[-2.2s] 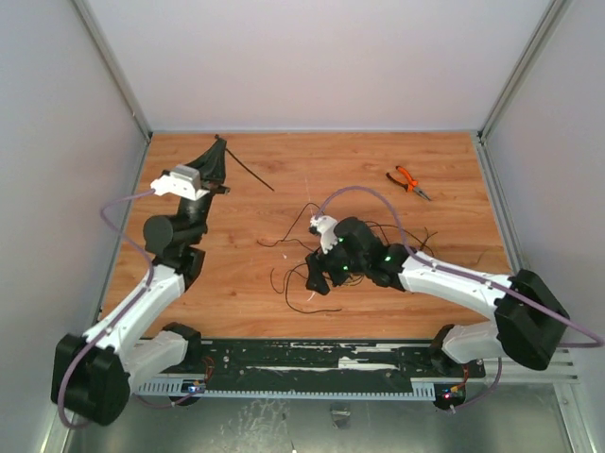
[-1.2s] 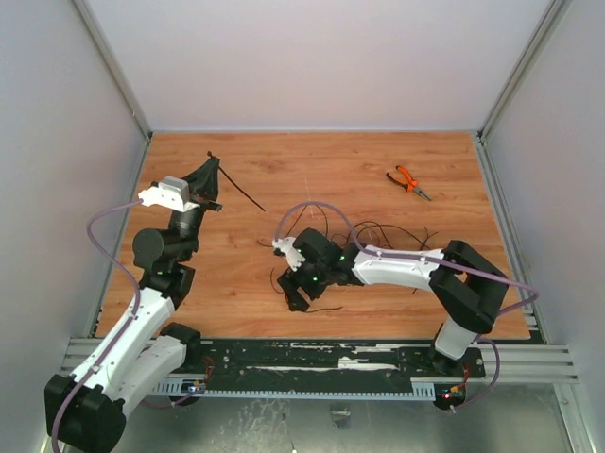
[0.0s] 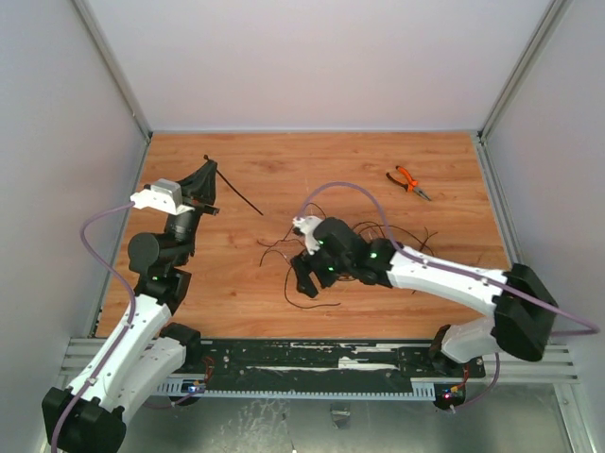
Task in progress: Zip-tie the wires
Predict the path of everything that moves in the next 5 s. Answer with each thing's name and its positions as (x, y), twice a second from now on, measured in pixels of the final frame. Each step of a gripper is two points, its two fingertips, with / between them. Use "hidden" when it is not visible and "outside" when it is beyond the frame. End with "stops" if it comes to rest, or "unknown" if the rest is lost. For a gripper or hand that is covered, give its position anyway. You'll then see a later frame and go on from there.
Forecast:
black zip tie: (233, 188) (234, 188) (234, 189) (234, 189) (234, 189) (232, 187) (222, 184) (217, 185) stops
left gripper: (209, 160)/(216, 163) (211, 160)/(218, 163) (212, 160)/(220, 163) (213, 160)/(220, 163) (213, 160)/(221, 163) (209, 159)/(217, 163) (196, 159)/(204, 161) (188, 159)/(196, 161) (186, 160)/(193, 162) (188, 160)/(196, 162) (191, 160)/(198, 162)
right gripper: (299, 290)/(315, 296) (335, 286)/(346, 292) (342, 292)/(351, 295) (345, 290)/(352, 293) (341, 266)/(348, 270) (307, 240)/(313, 243) (263, 248)/(272, 252) (275, 252)/(293, 259) (311, 250)/(324, 256) (326, 246)/(335, 249) (326, 253)/(334, 255)

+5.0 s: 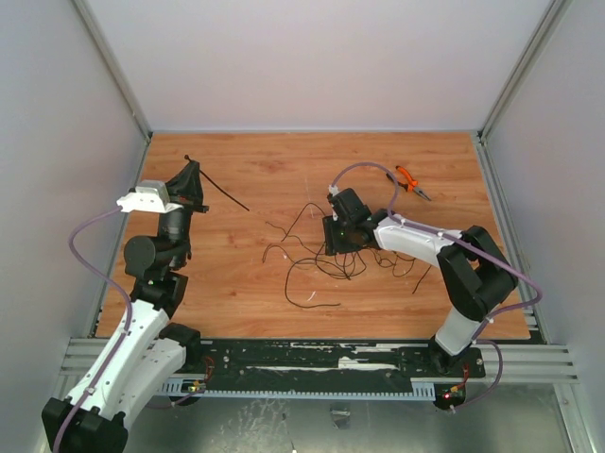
black zip tie: (216, 186) (216, 186) (216, 186) (212, 186) (205, 186) (198, 187) (191, 188) (197, 187) (201, 186) (200, 181) (201, 174)
left gripper: (191, 160)/(199, 162) (192, 160)/(199, 162) (192, 160)/(199, 162) (187, 160)/(194, 163) (180, 161)/(187, 164) (172, 163)/(180, 165) (165, 164)/(172, 166) (171, 163)/(179, 165) (176, 161)/(184, 164) (174, 156)/(182, 158) (175, 150)/(183, 151)
right gripper: (326, 254)/(334, 255) (331, 254)/(337, 255) (332, 222)/(340, 230) (296, 204)/(316, 218) (268, 203)/(297, 219) (270, 225)/(297, 237) (271, 247)/(297, 255) (295, 306)/(314, 305) (273, 311)/(289, 307) (228, 288)/(244, 286) (240, 281)/(259, 284)

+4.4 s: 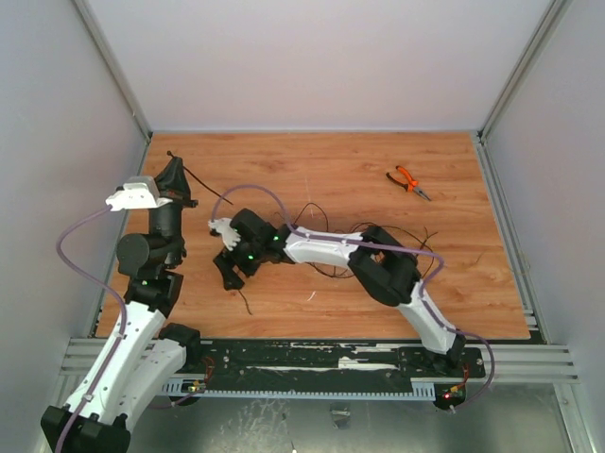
black zip tie: (199, 182) (201, 175) (203, 168) (241, 163) (300, 160) (322, 177) (329, 202) (331, 219) (329, 228) (327, 236) (327, 237)
left gripper: (174, 157)/(181, 159) (175, 150)/(183, 152) (176, 144)/(184, 146) (224, 136)/(230, 139) (294, 131)/(296, 136) (322, 147)/(322, 152) (333, 171)/(333, 177) (336, 187)/(336, 193) (334, 197)/(334, 203) (333, 205)/(333, 211) (333, 207)/(333, 212)
right gripper: (226, 289)/(242, 286) (238, 282)/(257, 284) (251, 276)/(271, 282) (296, 252)/(314, 264) (352, 226)/(366, 242) (367, 219)/(380, 237) (365, 220)/(379, 237) (356, 235)/(373, 250) (340, 262)/(361, 272) (325, 286)/(350, 291) (319, 290)/(342, 296)

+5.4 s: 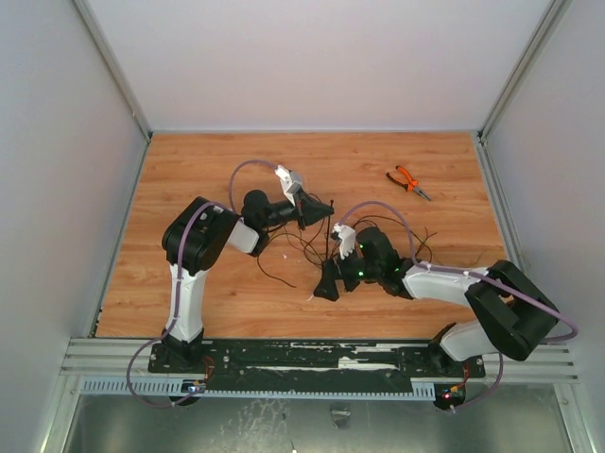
black zip tie: (327, 237) (327, 239) (326, 241) (327, 241) (327, 242) (324, 250) (323, 253) stops
left gripper: (333, 208)/(333, 213) (331, 210)/(331, 215) (329, 211)/(329, 217) (332, 210)/(332, 216) (335, 209)/(335, 214) (333, 218)/(333, 224) (332, 222)/(332, 228) stops
right gripper: (315, 293)/(336, 299) (313, 287)/(334, 294) (315, 281)/(335, 289) (332, 265)/(348, 266) (348, 249)/(360, 243) (334, 267)/(344, 249) (322, 273)/(331, 250) (314, 273)/(323, 247) (308, 274)/(317, 246) (307, 275)/(313, 253) (309, 275)/(311, 265)

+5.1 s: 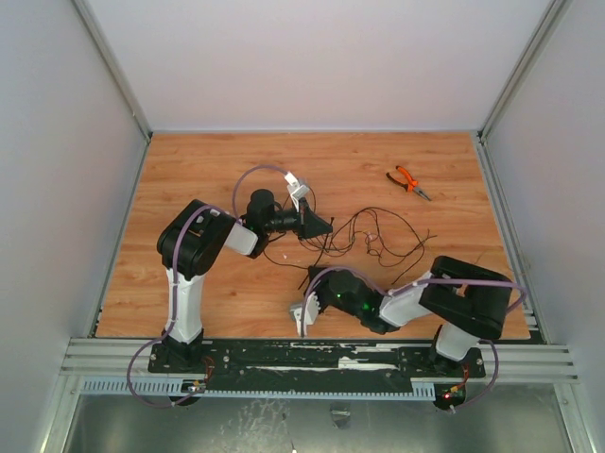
black zip tie: (320, 254) (322, 249) (325, 243) (328, 242) (331, 241) stops
right gripper: (309, 276)/(311, 267) (312, 272)/(316, 268) (317, 266)/(321, 267) (325, 261)/(328, 263) (334, 255)/(336, 258) stops

